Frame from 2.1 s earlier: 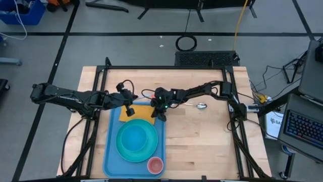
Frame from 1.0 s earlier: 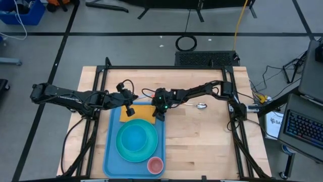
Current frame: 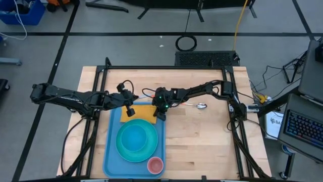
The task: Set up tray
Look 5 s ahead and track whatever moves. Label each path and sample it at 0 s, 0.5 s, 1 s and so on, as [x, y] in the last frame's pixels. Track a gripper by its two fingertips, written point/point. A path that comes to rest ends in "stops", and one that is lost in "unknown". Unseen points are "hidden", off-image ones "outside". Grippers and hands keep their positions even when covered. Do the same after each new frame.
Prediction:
robot's right gripper: [154, 116]/[154, 116] [153, 117]/[153, 115] [152, 116]/[152, 114] [156, 108]/[156, 105] [164, 99]/[165, 96] [166, 102]/[166, 99] [165, 104]/[166, 101] [165, 104]/[165, 102] [165, 104]/[165, 102] [163, 102]/[164, 99] [164, 101]/[165, 97]

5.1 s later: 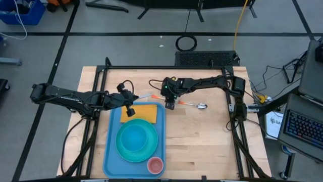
fork with orange handle: [165, 100] [165, 100] [166, 100] [166, 99] [165, 98] [163, 97] [157, 99] [152, 102] [145, 105] [142, 106] [142, 106]
robot's right gripper: [165, 101]/[166, 98] [166, 101]/[167, 97] [166, 100]/[166, 98] [166, 99]/[166, 99] [166, 99]/[166, 99] [164, 96]/[164, 96] [158, 99]/[158, 99] [155, 101]/[155, 101] [149, 104]/[149, 104] [145, 107]/[145, 107] [142, 107]/[142, 107]

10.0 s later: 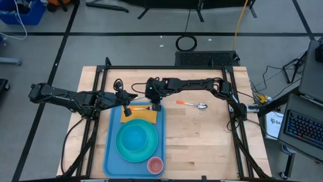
robot's right gripper: [150, 101]/[150, 99] [165, 98]/[165, 96] [181, 101]/[182, 100] [188, 105]/[188, 103] [190, 106]/[191, 102] [191, 107]/[192, 103] [191, 108]/[192, 104] [191, 106]/[192, 102] [193, 106]/[194, 103] [193, 104]/[193, 104] [189, 103]/[189, 103]

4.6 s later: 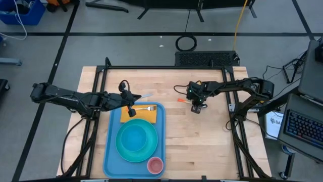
spoon with orange handle: [193, 103] [188, 102] [177, 98] [161, 101] [149, 108] [144, 109] [141, 110] [141, 111] [140, 112] stops
robot's right gripper: [193, 104]/[193, 104] [188, 102]/[188, 102] [178, 98]/[178, 98] [163, 100]/[163, 100] [151, 108]/[151, 108] [146, 111]/[146, 111] [143, 113]/[143, 113] stops

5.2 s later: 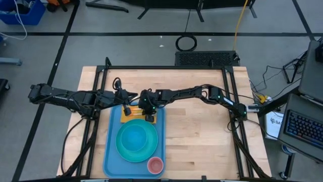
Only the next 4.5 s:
robot's right gripper: [142, 114]/[142, 114] [142, 112]/[142, 112] [142, 111]/[142, 111] [142, 111]/[142, 111] [142, 113]/[142, 112] [140, 115]/[140, 113] [140, 115]/[140, 112] [140, 113]/[140, 111] [144, 101]/[144, 98] [147, 94]/[147, 91]

